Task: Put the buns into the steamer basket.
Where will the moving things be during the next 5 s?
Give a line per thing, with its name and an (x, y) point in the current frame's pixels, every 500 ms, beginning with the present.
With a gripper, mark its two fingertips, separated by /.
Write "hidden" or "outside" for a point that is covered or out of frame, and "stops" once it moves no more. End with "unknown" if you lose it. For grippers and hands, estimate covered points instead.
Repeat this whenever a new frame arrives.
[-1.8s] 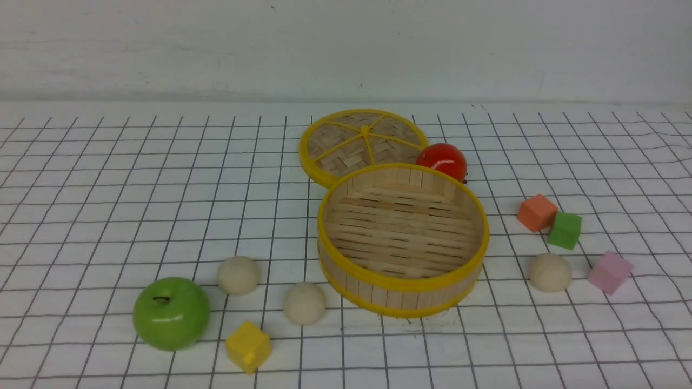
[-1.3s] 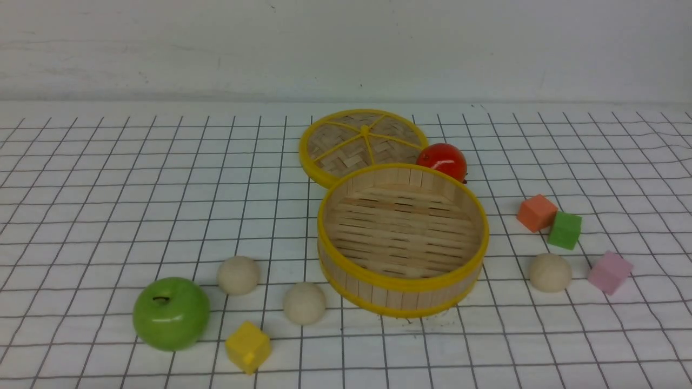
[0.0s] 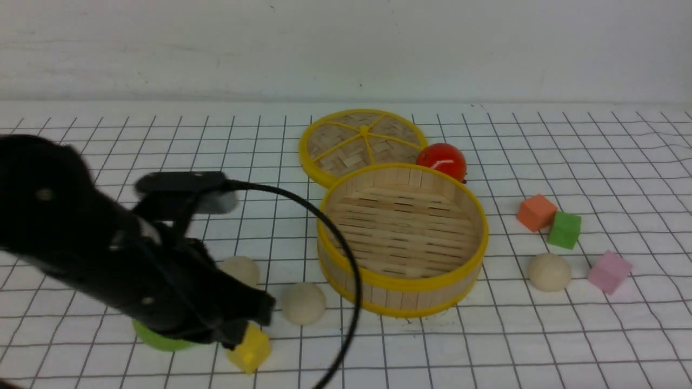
cream round bun: (305, 304) (305, 302) (306, 300) (314, 279) (334, 229) (367, 241) (370, 247) stops
cream round bun: (238, 276) (238, 276) (238, 276) (238, 276) (238, 276) (238, 276) (238, 276) (238, 276) (238, 276) (240, 277) (304, 212)
robot's left gripper: (232, 329)/(232, 329) (299, 291)/(307, 293) (292, 282)/(312, 290) (306, 289)/(310, 291) (333, 217)/(333, 217) (368, 236)/(386, 242) (247, 225)/(269, 231) (220, 255)/(243, 259) (223, 251)/(247, 256) (227, 266)/(248, 271) (255, 230)/(255, 230)

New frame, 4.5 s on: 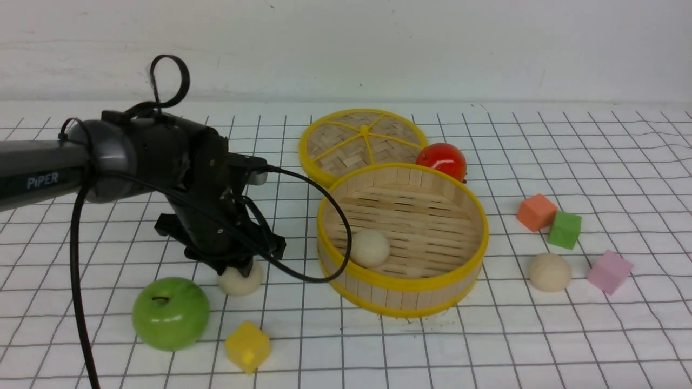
cream round bun: (240, 277) (304, 212) (340, 189) (356, 195) stops
cream round bun: (550, 272) (550, 272) (550, 272) (550, 272) (550, 272) (550, 272) (550, 272) (550, 272) (550, 272) (551, 272) (540, 253)
robot's left gripper: (227, 266)/(248, 271) (255, 230)/(255, 230) (358, 188)/(362, 189) (343, 176)/(373, 181) (271, 142)/(271, 142) (130, 319)/(130, 319) (118, 349)/(118, 349) stops
robot's right gripper: outside outside outside outside outside outside outside (570, 261)/(574, 261) (543, 252)/(566, 250) (536, 267)/(555, 265) (550, 250)/(552, 250)

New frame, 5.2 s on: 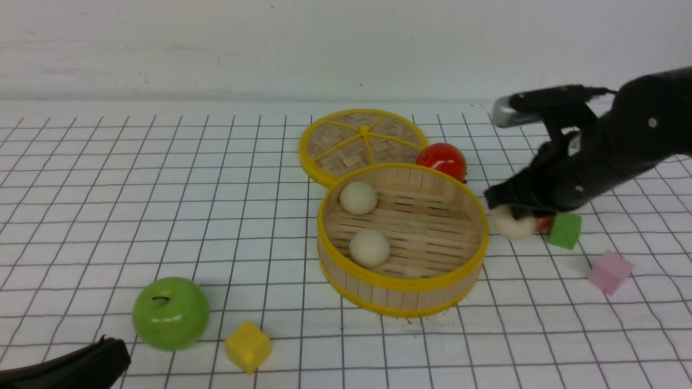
cream round bun: (515, 218) (410, 214) (405, 219) stops
robot's left gripper: (118, 352)/(120, 353) (117, 352)/(121, 353) (117, 352)/(121, 353) (117, 352)/(122, 354) (116, 353)/(123, 355) (118, 358)/(125, 360) (117, 358)/(126, 361) (61, 327)/(68, 328) outside stops
robot's right gripper: (513, 209)/(515, 209) (409, 209)/(418, 206) (444, 187)/(477, 176) (611, 295)/(611, 295) outside outside outside stops

